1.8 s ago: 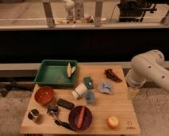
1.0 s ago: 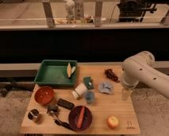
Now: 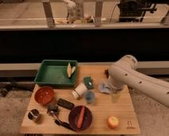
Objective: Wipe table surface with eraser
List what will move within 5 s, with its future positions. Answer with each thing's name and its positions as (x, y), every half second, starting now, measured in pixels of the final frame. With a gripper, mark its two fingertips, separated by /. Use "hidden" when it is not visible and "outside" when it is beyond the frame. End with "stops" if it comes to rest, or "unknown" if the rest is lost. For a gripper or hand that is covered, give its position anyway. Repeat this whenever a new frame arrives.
robot's right gripper: (115, 100)/(108, 81) (109, 101)/(101, 82) (103, 102)/(95, 83) (97, 103)/(89, 84) (94, 103)/(85, 85) (90, 104)/(81, 86) (85, 104)/(76, 87) (80, 103)/(72, 86) (76, 103)/(68, 87) (73, 103)/(65, 87) (71, 104)/(63, 88)

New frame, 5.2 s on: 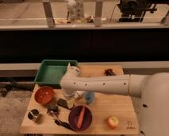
black eraser: (66, 104) (66, 104) (66, 104) (66, 104) (66, 104) (66, 104) (63, 105) (64, 99) (68, 83) (74, 85) (79, 87)
robot's right gripper: (71, 105)/(63, 89) (70, 105)/(62, 89) (69, 105)/(62, 90) (69, 105)/(62, 90) (71, 107)/(65, 92) (70, 110)/(64, 95) (68, 107)/(65, 100) (69, 100)/(67, 95) (75, 84)/(72, 80) (90, 77)/(90, 76) (109, 79)/(108, 78)

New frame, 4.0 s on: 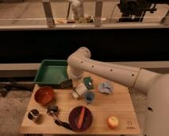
black eraser: (68, 83) (74, 85) (79, 87) (84, 89) (90, 90) (95, 92) (100, 94) (106, 95) (111, 97) (111, 96) (111, 95)
robot's right gripper: (75, 84)/(72, 80) (90, 77)/(90, 76) (109, 79)/(108, 78) (119, 90)/(118, 89) (114, 104)/(113, 102) (115, 100)/(115, 99) (115, 100)/(114, 98) (115, 98)/(115, 96) (116, 98)/(115, 95) (116, 97)/(115, 94) (116, 96)/(115, 94)

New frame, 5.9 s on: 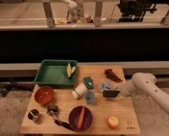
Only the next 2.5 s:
black eraser: (111, 94) (113, 97) (115, 100) (116, 102) (117, 105) (118, 106)
robot's right gripper: (116, 94)/(116, 93) (118, 98)/(118, 97) (116, 100)/(116, 99) (112, 106)/(112, 105) (119, 107)/(118, 106) (128, 102)/(128, 101)

